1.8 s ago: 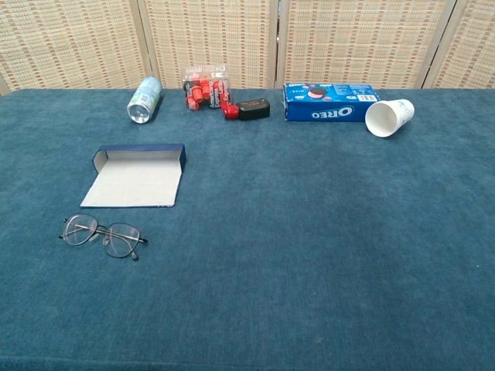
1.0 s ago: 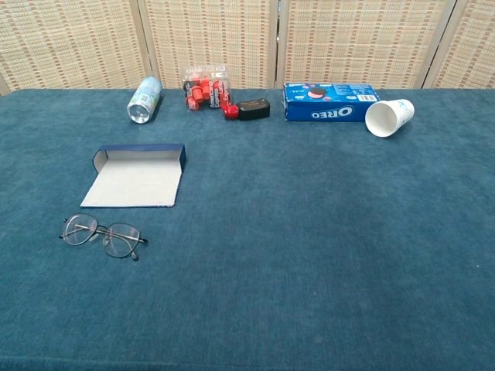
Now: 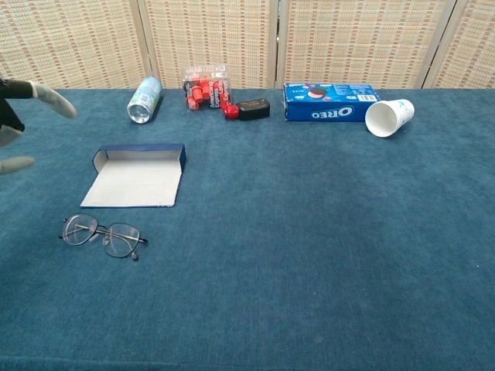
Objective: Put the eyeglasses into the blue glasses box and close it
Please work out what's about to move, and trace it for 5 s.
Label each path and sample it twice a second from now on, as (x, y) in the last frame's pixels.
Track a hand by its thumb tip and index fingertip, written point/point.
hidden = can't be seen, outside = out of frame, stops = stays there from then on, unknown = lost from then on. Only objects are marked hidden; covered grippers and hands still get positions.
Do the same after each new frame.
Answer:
thin-framed eyeglasses: (103, 236) (103, 236) (103, 236) (103, 236) (102, 235) (101, 235) (101, 231) (119, 197) (131, 180) (140, 171) (147, 170)
silver five-fingered robot hand: (33, 161)/(73, 115) (101, 204)/(131, 175) (104, 227)/(130, 204) (107, 236)/(125, 220) (108, 235)/(118, 225) (109, 231)/(115, 226) (107, 224)/(112, 221) (121, 189)/(125, 186) (134, 172)/(137, 169) (144, 162)/(147, 158) (143, 158)/(151, 148)

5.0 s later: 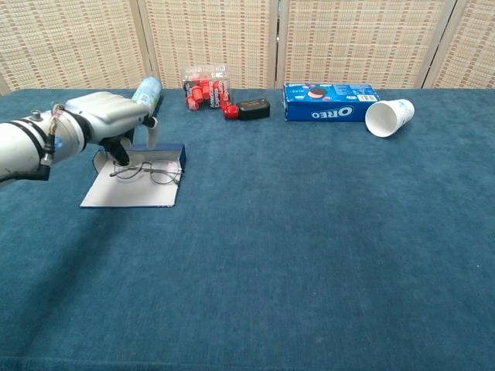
thin-framed eyeglasses: (147, 170) (147, 170) (147, 170) (147, 170) (140, 169) (135, 169) (135, 167) (135, 165) stops
silver five-fingered robot hand: (143, 158)/(151, 148) (146, 169)/(175, 112) (178, 166)/(204, 109) (184, 173)/(208, 119) (175, 170)/(197, 118) (161, 167)/(183, 117) (147, 167)/(170, 117) (140, 163)/(162, 114) (136, 159)/(158, 109) (124, 168)/(148, 118) (112, 171)/(137, 122)

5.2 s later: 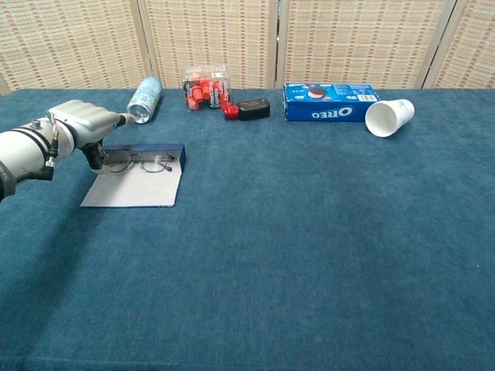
thin-framed eyeglasses: (137, 162) (137, 162) (137, 162) (137, 162) (137, 162) (137, 162) (138, 161) (143, 157) (150, 152) stops
blue glasses box: (135, 175) (135, 175) (135, 175) (135, 175) (135, 175) (135, 175) (136, 175) (140, 169) (148, 158) stops
silver five-fingered robot hand: (110, 169)/(135, 120) (115, 162)/(139, 110) (106, 158)/(130, 92) (104, 190)/(138, 124) (101, 207)/(137, 147) (101, 209)/(136, 150) (103, 209)/(136, 149) (104, 199)/(133, 139) (112, 177)/(133, 117) (132, 166)/(144, 131) (142, 162)/(144, 148)

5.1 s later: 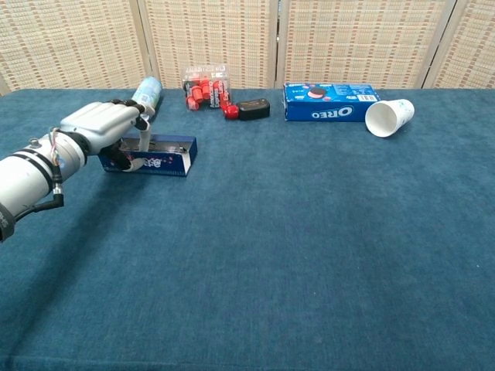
thin-framed eyeglasses: (151, 150) (144, 154) (117, 171) (93, 181) hidden hidden hidden hidden hidden hidden hidden
blue glasses box: (148, 155) (142, 157) (115, 171) (89, 183) (91, 176) (89, 175) (90, 177) (90, 177) (93, 175) stops
silver five-fingered robot hand: (143, 162)/(143, 151) (130, 167)/(128, 161) (90, 177)/(88, 171) (66, 183)/(64, 177) (80, 162)/(81, 157) (84, 157)/(102, 137) (75, 163)/(107, 129) (74, 170)/(109, 137) (88, 173)/(117, 149) (83, 168)/(106, 138) (71, 162)/(97, 113)

